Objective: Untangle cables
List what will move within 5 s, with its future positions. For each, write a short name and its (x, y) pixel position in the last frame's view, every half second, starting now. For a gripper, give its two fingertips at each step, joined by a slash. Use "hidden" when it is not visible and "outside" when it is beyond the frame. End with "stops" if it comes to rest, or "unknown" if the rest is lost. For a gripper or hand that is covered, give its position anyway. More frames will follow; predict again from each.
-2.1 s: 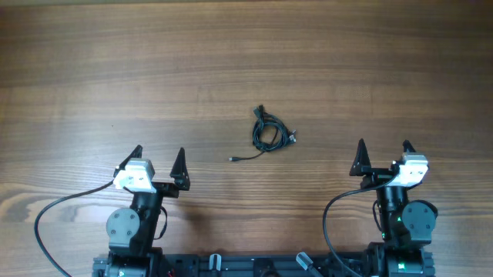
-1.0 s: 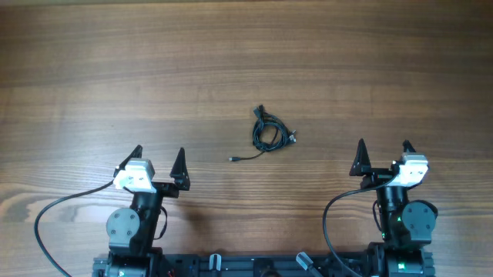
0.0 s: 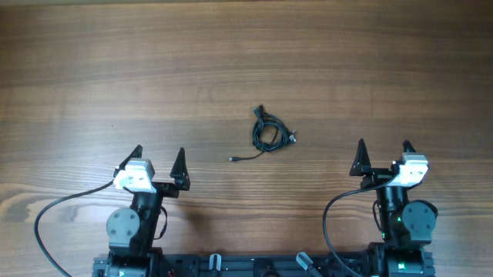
robot's left gripper: (140, 146)/(180, 149) (135, 140)/(176, 144) (130, 135)/(174, 141) (129, 128)/(173, 134) (144, 103)/(185, 110) (171, 101)/(206, 110) (198, 119)/(225, 129) (194, 107)/(222, 110) (222, 86)/(258, 90) (241, 100)/(270, 105) (245, 134)/(263, 128)

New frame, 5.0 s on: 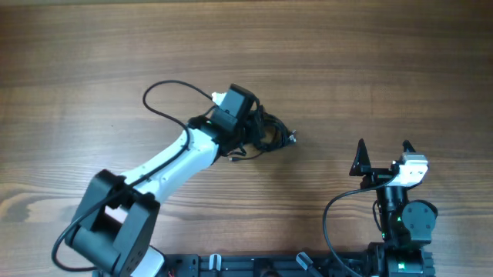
black cable bundle: (269, 135) (269, 135) (252, 137) (235, 138) (240, 139) (246, 143) (243, 146) (243, 146) (245, 146) (248, 146) hidden
robot's left gripper: (245, 134)/(263, 128) (253, 144)/(262, 140) (222, 124)/(222, 124) (214, 128)/(215, 128) (217, 122)/(217, 122) (213, 122)/(244, 145) (211, 138)/(247, 132) (231, 138)/(264, 143) (244, 136)/(269, 126) (254, 140)/(254, 139) (248, 119)/(248, 119)

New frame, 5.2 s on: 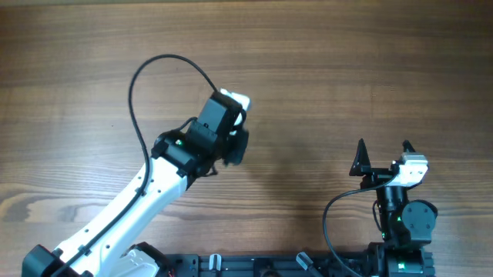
black cable bundle: hidden hidden hidden (264, 163) (280, 144) (291, 150) (298, 154) (302, 151) (313, 151) (318, 147) (283, 117)
robot's left gripper: (234, 138)/(234, 139) (241, 158)/(241, 158) (253, 172)/(253, 172) (266, 168)/(266, 168) (282, 127)/(282, 127) (294, 142)/(294, 142) (301, 143)/(301, 143) (300, 140)/(300, 140) (313, 141)/(313, 141) (319, 135)/(319, 135) (282, 105)/(282, 105)
robot's right gripper: (361, 140)/(403, 142) (361, 140)/(403, 142) (359, 141)/(400, 141) (332, 151)/(337, 155) (313, 180)/(319, 167) (315, 178)/(321, 164) (318, 173)/(323, 161) (318, 173)/(324, 161) (319, 172)/(323, 162) (327, 160)/(328, 158) (319, 132)/(335, 119)

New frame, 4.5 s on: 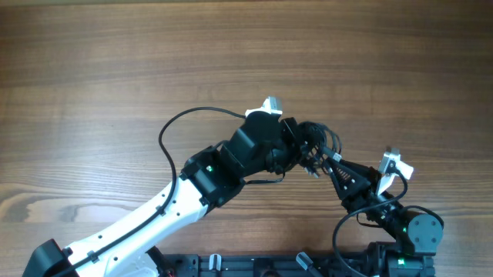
black cable bundle: (318, 147) (283, 117) (279, 122) (269, 133) (238, 135) (237, 135) (244, 135) (247, 133) (249, 121) (238, 122) (226, 124)
robot's left gripper: (319, 135)/(319, 135) (282, 105)/(282, 105) (270, 103)/(270, 103) (268, 124)/(268, 124) (226, 120)/(226, 120) (234, 122)/(234, 122) (242, 122)/(242, 122) (219, 125)/(229, 108) (216, 139)/(228, 130) (228, 133)/(235, 130) (215, 126)/(215, 126)
robot's right gripper: (327, 160)/(328, 158) (319, 132)/(335, 119) (299, 135)/(303, 128) (274, 136)/(282, 124) (294, 137)/(303, 124) (260, 132)/(270, 124) (244, 137)/(247, 135) (248, 132)/(248, 131) (249, 121)/(250, 121) (244, 129)/(244, 129) (243, 143)/(255, 138)

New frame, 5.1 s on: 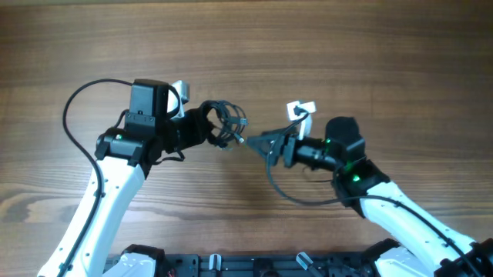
black cable bundle: (224, 124) (210, 122) (222, 122) (228, 123) (226, 122) (230, 124) (227, 120) (219, 112) (221, 113) (223, 117) (225, 121)
robot's left gripper: (208, 126)/(209, 126) (192, 122)/(192, 122) (199, 121)/(200, 121) (207, 120)/(207, 120) (209, 118)/(210, 118) (212, 117)/(212, 117) (198, 109)/(199, 108) (195, 110)/(196, 110) (200, 113)/(201, 113) (202, 114)/(202, 114) (210, 117)/(211, 117)
robot's right gripper: (249, 139)/(263, 134) (265, 122)/(270, 113) (255, 110)/(269, 99) (231, 141)/(246, 126) (235, 139)/(236, 138) (233, 144)/(234, 143) (234, 157)/(240, 155) (225, 149)/(259, 126) (224, 147)/(245, 124) (234, 137)/(234, 136) (227, 144)/(227, 144)

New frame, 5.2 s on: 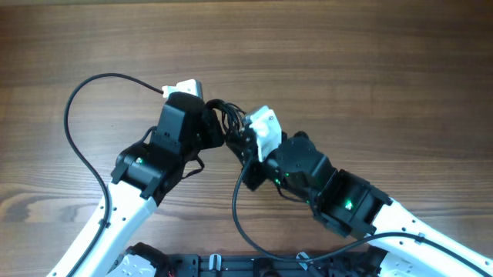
black cable bundle: (226, 122) (233, 119) (246, 121) (250, 118) (244, 112) (244, 117) (243, 117) (244, 122) (246, 122) (249, 121) (254, 120)
robot's left gripper: (212, 118)/(213, 118) (230, 122)/(230, 122) (248, 125)/(249, 125) (247, 122)/(248, 122) (233, 112)/(234, 112) (234, 118)/(235, 118) (234, 118)/(234, 118) (234, 122)/(234, 122) (237, 123)/(237, 123) (238, 120)/(238, 120) (248, 122)/(248, 122)
robot's right gripper: (228, 140)/(229, 139) (230, 130)/(230, 130) (249, 116)/(250, 115) (245, 119)/(258, 116) (260, 132)/(279, 124) (258, 114)/(273, 110) (247, 116)/(271, 110) (263, 114)/(277, 111) (255, 124)/(261, 121) (249, 125)/(250, 125) (241, 120)/(255, 117)

